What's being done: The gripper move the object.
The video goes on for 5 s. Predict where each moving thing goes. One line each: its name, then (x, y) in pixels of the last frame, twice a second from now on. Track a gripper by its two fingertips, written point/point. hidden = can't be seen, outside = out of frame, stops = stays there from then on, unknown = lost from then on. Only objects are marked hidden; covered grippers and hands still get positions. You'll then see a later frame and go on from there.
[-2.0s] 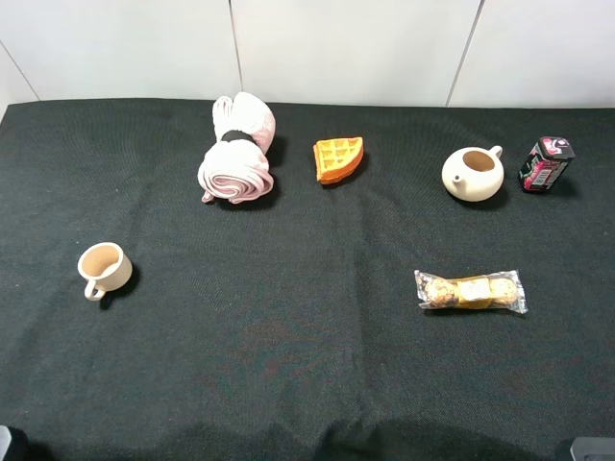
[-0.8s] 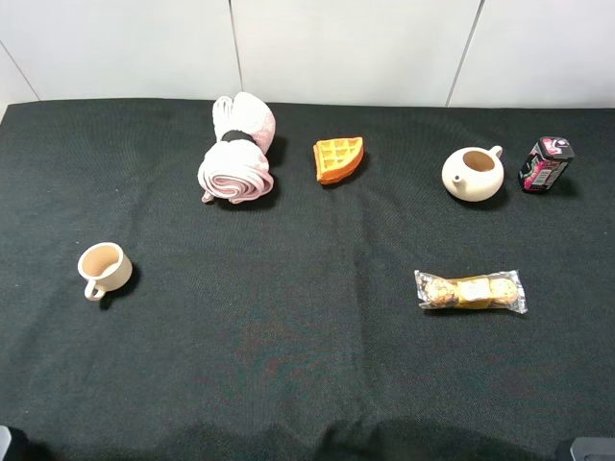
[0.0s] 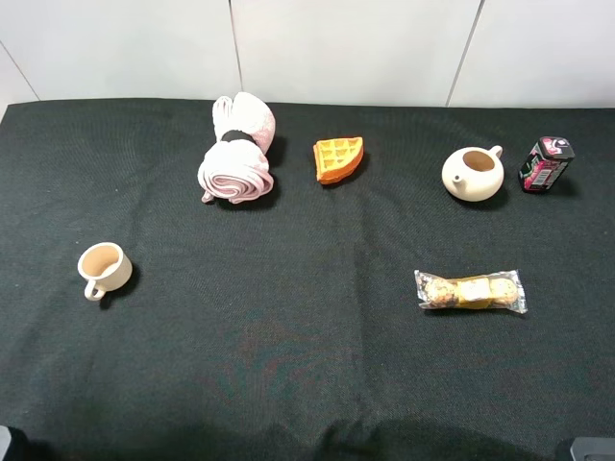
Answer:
black robot gripper: outside outside outside outside (208, 99)/(148, 67) (254, 117)/(201, 85) (300, 135)/(254, 102) (329, 152)/(286, 119) (343, 163)/(301, 130) (347, 172)/(307, 138) (350, 177)/(313, 146)

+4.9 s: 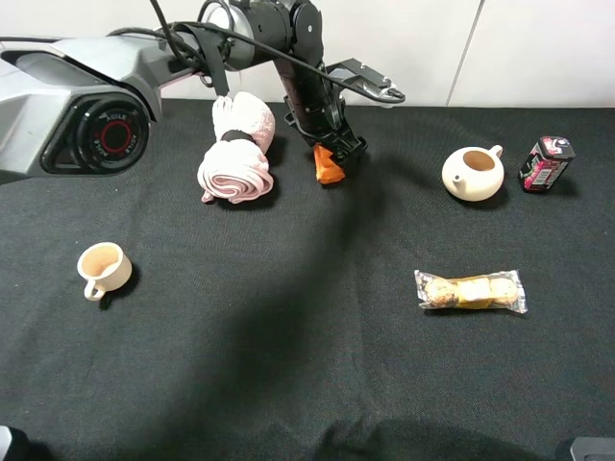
orange waffle wedge: (338, 159) (338, 159) (339, 159) (339, 159) (339, 158) (340, 142) (327, 126) (325, 80) (294, 87) (260, 98) (215, 127)
black robot gripper: (351, 177)/(313, 145) (348, 180)/(312, 149) (347, 181)/(315, 153) (345, 180)/(321, 157) (346, 179)/(321, 156) (347, 164)/(321, 141) (335, 149)/(307, 126) (337, 104)/(300, 80) (306, 114)/(267, 87) (272, 127)/(231, 98) (226, 158)/(185, 126)

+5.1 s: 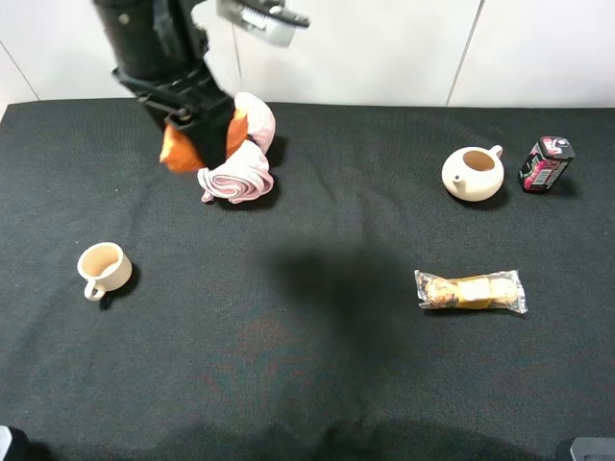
orange waffle wedge: (203, 137) (173, 185) (181, 235) (172, 263) (163, 290) (159, 292) (156, 287) (157, 285) (157, 285) (153, 292) (150, 299)
black robot gripper: (213, 168)/(172, 136) (181, 219)/(144, 182) (184, 269)/(155, 230) (176, 296)/(149, 256) (169, 323)/(143, 283) (163, 323)/(140, 285) (163, 322)/(133, 275) (164, 322)/(132, 272) (164, 321)/(132, 271) (169, 315)/(134, 268) (173, 309)/(136, 265)

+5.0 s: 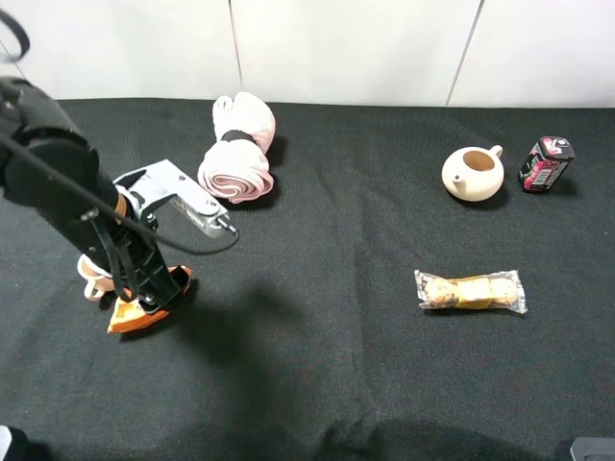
black robot gripper: (173, 309)/(136, 265) (155, 296)/(113, 251) (136, 283)/(90, 237) (118, 269)/(66, 223) (77, 236)/(13, 191) outside outside outside outside outside outside

